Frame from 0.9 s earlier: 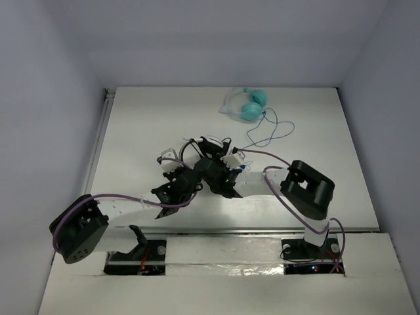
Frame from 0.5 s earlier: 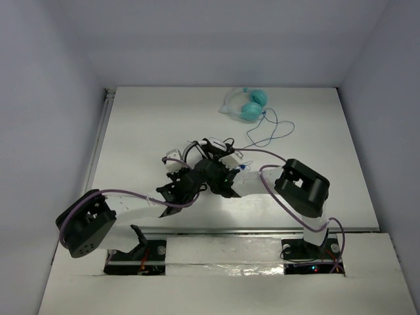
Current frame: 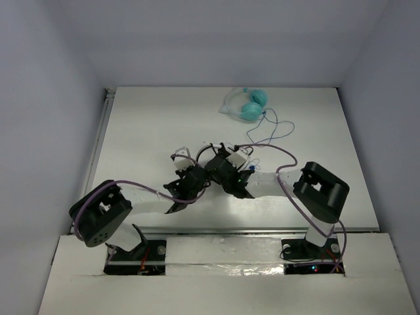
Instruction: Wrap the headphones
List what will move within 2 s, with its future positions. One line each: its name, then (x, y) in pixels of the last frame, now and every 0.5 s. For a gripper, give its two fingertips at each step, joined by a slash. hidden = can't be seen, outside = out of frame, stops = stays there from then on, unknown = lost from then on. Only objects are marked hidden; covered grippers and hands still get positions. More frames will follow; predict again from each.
robot's left gripper: (199, 169)/(200, 169) (197, 168)/(198, 168) (193, 169)/(197, 168) (169, 147)/(191, 141) (157, 137)/(180, 133)
robot's right gripper: (206, 166)/(214, 171) (205, 144)/(218, 153) (250, 135)/(250, 135) (291, 141)/(305, 148) (306, 141)/(320, 150)

